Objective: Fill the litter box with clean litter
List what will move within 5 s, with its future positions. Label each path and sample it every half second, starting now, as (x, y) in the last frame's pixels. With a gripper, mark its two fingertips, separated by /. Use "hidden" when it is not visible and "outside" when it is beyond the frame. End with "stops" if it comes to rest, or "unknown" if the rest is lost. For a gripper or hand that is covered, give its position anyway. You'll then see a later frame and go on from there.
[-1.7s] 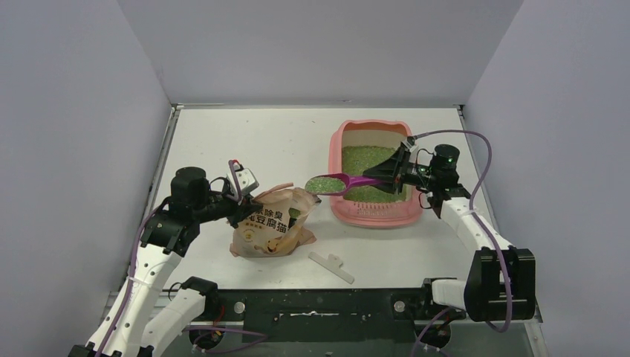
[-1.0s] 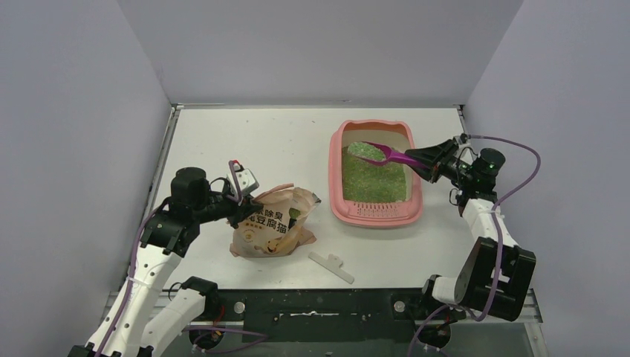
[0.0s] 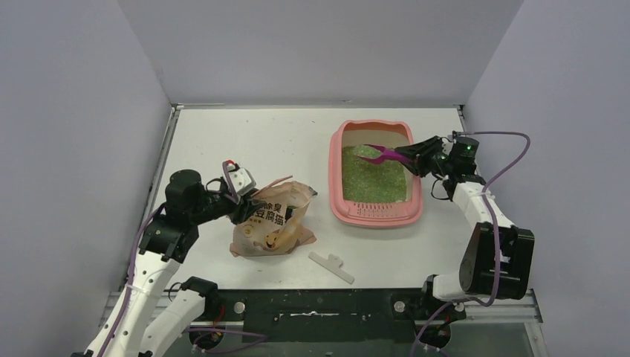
purple plastic scoop: (377, 154) (375, 149) (373, 145) (383, 144) (395, 143) (389, 172) (389, 190) (401, 199) (419, 196) (419, 180) (396, 163)
robot's left gripper: (260, 192)/(266, 201) (256, 187)/(264, 199) (253, 185)/(263, 199) (252, 183)/(262, 198) (249, 181)/(261, 198) (246, 182)/(259, 199) (245, 182)/(258, 200) (245, 182)/(258, 200) (244, 184)/(257, 202) stops
robot's right gripper: (397, 150)/(398, 156) (393, 144)/(394, 150) (388, 140)/(390, 145) (394, 141)/(396, 147) (410, 139)/(412, 145) (403, 165)/(405, 171) (399, 187)/(401, 193) (414, 195)/(417, 201) (431, 193)/(435, 200) (441, 177)/(446, 183) (405, 151)/(411, 155)

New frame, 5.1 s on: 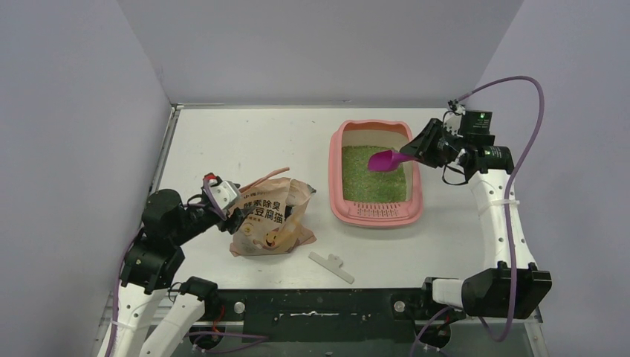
purple plastic scoop: (389, 161) (363, 156) (327, 169) (317, 178) (306, 185) (306, 188) (306, 188) (306, 188) (307, 184) (315, 182) (318, 185)
robot's left gripper: (241, 186)/(255, 204) (243, 182)/(257, 201) (271, 160)/(282, 181) (299, 160)/(306, 182) (306, 173)/(306, 176) (305, 176)/(306, 178) (305, 177)/(306, 179) (304, 176)/(305, 178) (303, 172)/(305, 181) (262, 147)/(276, 168) (256, 166)/(270, 186)
robot's right gripper: (402, 151)/(408, 154) (388, 149)/(391, 152) (358, 156)/(359, 157) (342, 167)/(343, 167) (336, 175)/(337, 175) (336, 184)/(337, 183) (335, 183)/(337, 182) (335, 182)/(336, 181) (333, 180)/(335, 179) (353, 158)/(357, 158) (336, 175)/(341, 175)

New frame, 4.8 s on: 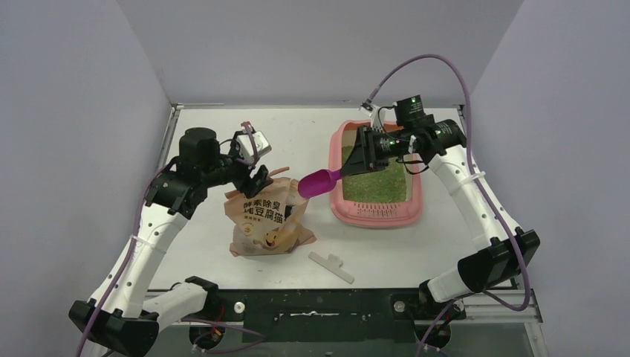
purple plastic scoop: (322, 181) (312, 191) (302, 200) (295, 206) (296, 203) (292, 207) (292, 204) (294, 199) (298, 195) (304, 197) (306, 199)
robot's left gripper: (260, 159)/(273, 179) (257, 175)/(267, 191) (266, 196)/(266, 197) (263, 204)/(264, 205) (264, 201)/(264, 203) stops
robot's right gripper: (341, 173)/(346, 172) (323, 180)/(328, 179) (311, 190)/(316, 188) (298, 203)/(304, 202) (298, 200)/(305, 198) (290, 205)/(295, 205) (286, 198)/(290, 201) (292, 187)/(294, 191) (308, 181)/(310, 185) (319, 183)/(321, 187) (325, 186)/(328, 190)

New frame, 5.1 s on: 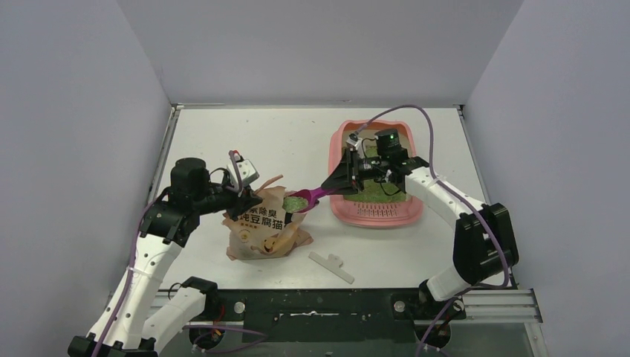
purple plastic scoop: (306, 199) (305, 199) (302, 201) (302, 201) (303, 200) (309, 197) (313, 197) (318, 194) (327, 183) (360, 159) (369, 159)
robot's left gripper: (262, 197)/(263, 199) (262, 197)/(263, 199) (261, 197)/(262, 199) (261, 197)/(262, 199) (261, 197)/(262, 198) (261, 197)/(262, 199) (262, 197)/(263, 198) (262, 197)/(263, 198) (262, 196)/(263, 198) (263, 186)/(268, 193) (255, 179)/(266, 195)
robot's right gripper: (322, 188)/(325, 191) (321, 183)/(321, 188) (316, 190)/(318, 194) (314, 188)/(315, 193) (318, 190)/(320, 194) (330, 188)/(331, 192) (337, 187)/(338, 192) (344, 184)/(344, 189) (353, 176)/(353, 181) (385, 158)/(384, 163) (409, 156)/(408, 162)

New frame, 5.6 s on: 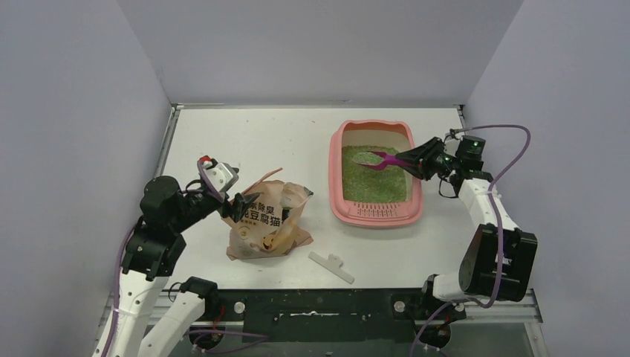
purple plastic scoop: (378, 160) (381, 142) (376, 139) (382, 140) (380, 157) (378, 175) (377, 187) (384, 175) (392, 163) (394, 169) (393, 189)
robot's left gripper: (240, 170)/(259, 192) (237, 172)/(257, 194) (236, 173)/(256, 195) (236, 172)/(257, 196) (223, 172)/(250, 192) stops
robot's right gripper: (397, 157)/(399, 162) (395, 138)/(397, 144) (390, 135)/(392, 141) (396, 136)/(398, 142) (407, 137)/(409, 142) (400, 162)/(403, 168) (393, 188)/(395, 194) (414, 196)/(416, 202) (425, 172)/(428, 178) (395, 141)/(399, 146) (399, 186)/(404, 190)

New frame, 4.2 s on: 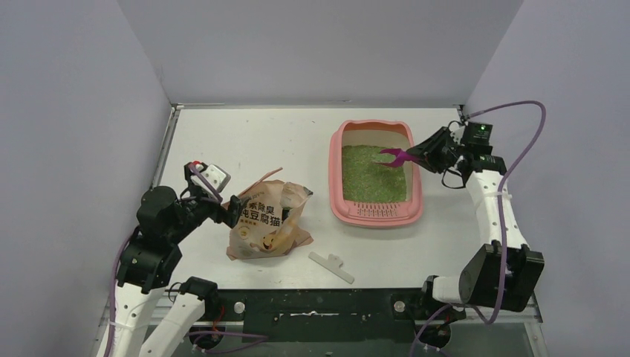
purple plastic scoop: (395, 158) (394, 178) (387, 182) (369, 150) (372, 147) (386, 146) (389, 145) (364, 150) (320, 168) (306, 191) (297, 199)
robot's left gripper: (221, 175)/(249, 196) (217, 177)/(246, 198) (224, 175)/(251, 195) (219, 179)/(247, 199) (219, 179)/(247, 199) (221, 179)/(248, 199) (224, 179)/(251, 199) (227, 167)/(254, 188) (231, 179)/(256, 198) (229, 184)/(252, 202) (244, 199)/(251, 204)
robot's right gripper: (409, 153)/(413, 158) (390, 159)/(395, 164) (402, 176)/(408, 180) (370, 142)/(375, 145) (376, 140)/(382, 142) (399, 140)/(407, 141) (394, 142)/(401, 143) (378, 144)/(383, 146) (338, 158)/(343, 160) (323, 177)/(327, 178) (300, 192)/(306, 192)

